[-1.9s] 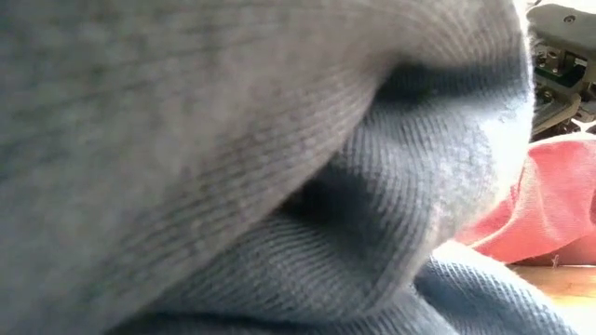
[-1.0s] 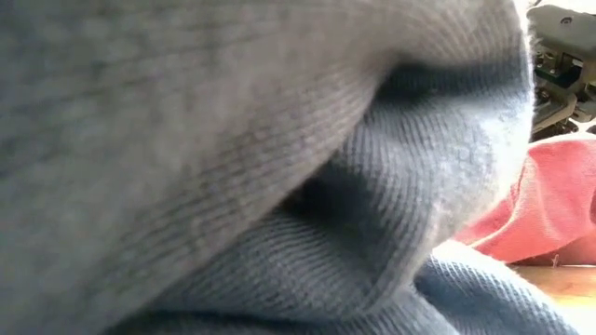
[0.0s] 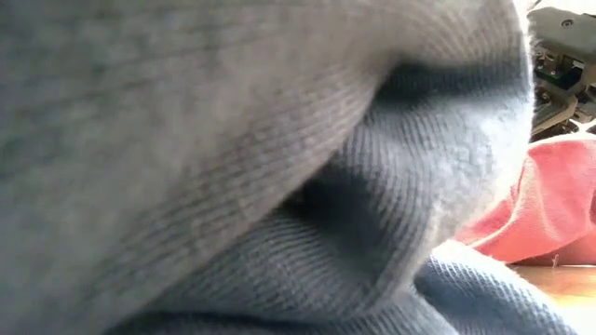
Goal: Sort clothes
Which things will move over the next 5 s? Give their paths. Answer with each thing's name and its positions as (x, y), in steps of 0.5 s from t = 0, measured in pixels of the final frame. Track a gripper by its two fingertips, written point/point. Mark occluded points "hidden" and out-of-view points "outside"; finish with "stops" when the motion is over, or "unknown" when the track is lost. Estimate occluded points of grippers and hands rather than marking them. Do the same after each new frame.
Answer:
robot's left gripper: (316, 157)/(325, 154) (307, 112)/(316, 108) (297, 65)/(304, 60) (301, 12)/(306, 2) outside (156, 53)/(151, 34) (60, 155)/(51, 140) outside outside outside outside
robot's right gripper: (471, 159)/(476, 172) (471, 159)/(477, 172) (471, 159)/(476, 172) (470, 158)/(476, 171) (475, 153)/(480, 169) (473, 145)/(477, 164) stops

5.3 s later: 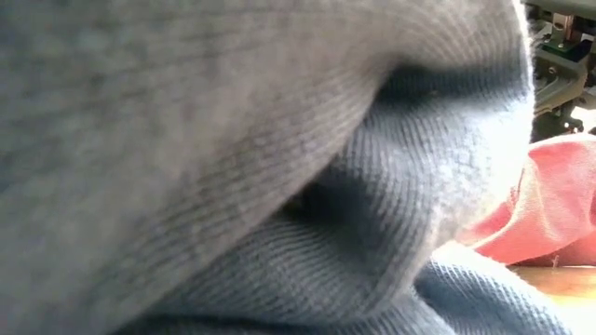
robot's left gripper: outside outside (35, 147)/(35, 147) (201, 45)/(201, 45) outside (273, 33)/(274, 32) (268, 42)/(274, 39) (276, 34)/(282, 26) (227, 10)/outside outside outside

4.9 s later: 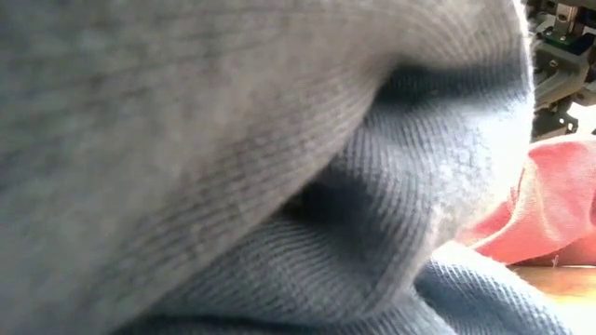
robot's left gripper: (13, 69)/(11, 41) outside outside outside outside (140, 57)/(140, 56) outside outside (284, 42)/(293, 39) (292, 45)/(301, 39) (268, 19)/(277, 7)

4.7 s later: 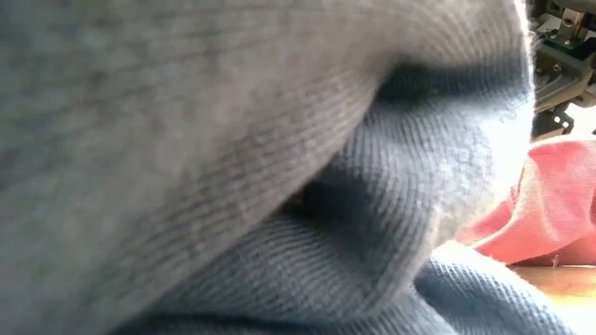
grey-blue knit cloth with tag: (261, 172) (261, 172) (261, 172) (261, 172) (258, 176) (203, 161) (120, 106) (186, 79) (251, 53) hidden hidden
robot's left gripper: (282, 47)/(290, 40) outside outside (236, 43)/outside (199, 165)/(279, 108) outside (179, 57)/(180, 57) outside outside outside (264, 38)/(264, 38)

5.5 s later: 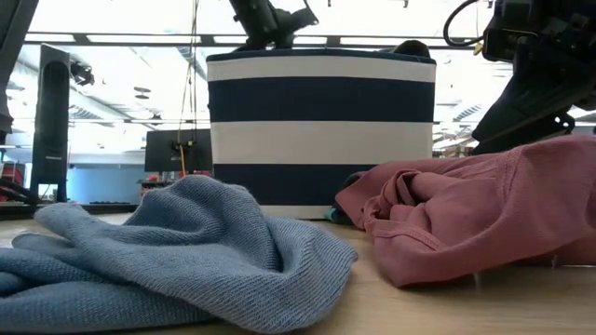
blue knit cloth: (177, 263) (177, 263) (177, 263) (177, 263) (177, 263) (181, 198) (187, 89) (233, 18) (288, 26) (303, 45) hidden
robot's left gripper: (283, 89)/(291, 85) (290, 49)/(301, 41) outside outside (199, 119)/(240, 69) (195, 310)/(235, 304) (181, 162)/(181, 161) outside (289, 15)/(290, 15) (296, 44)/(297, 44) (300, 56)/(312, 51)
robot's right gripper: (474, 143)/(473, 160) (474, 144)/(474, 161) (474, 144)/(474, 161) (476, 142)/(475, 160) (476, 138)/(475, 157) (479, 132)/(477, 154) (479, 132)/(477, 154) (479, 133)/(477, 154) (479, 134)/(476, 155) (480, 139)/(477, 157) (481, 140)/(477, 158)

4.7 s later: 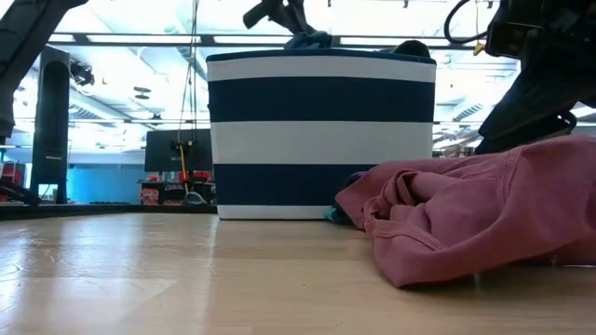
pink shirt: (482, 210) (482, 210) (482, 210) (482, 210) (482, 210) (482, 210) (484, 209) (486, 205) (473, 204) (423, 154) (315, 54)
dark sock with teal and purple: (356, 202) (356, 202) (356, 202) (356, 202) (356, 202) (356, 202) (356, 202) (356, 202) (356, 202) (351, 202) (325, 211)
robot's left gripper: (302, 43)/(305, 41) (301, 54)/(314, 47) (305, 18)/(319, 4) (225, 66)/(236, 61) (178, 133)/(186, 124) (133, 194)/(137, 186) (123, 209)/(126, 200) (125, 207)/(128, 197) (134, 200)/(137, 188) (142, 195)/(146, 184) (144, 194)/(148, 182)
robot's right gripper: (480, 139)/(477, 157) (481, 140)/(477, 158) (483, 145)/(480, 161) (481, 142)/(479, 160) (455, 105)/(457, 133) (418, 72)/(426, 94) (405, 169)/(418, 173) (422, 235)/(429, 233) (414, 162)/(414, 162) (396, 52)/(396, 52) outside

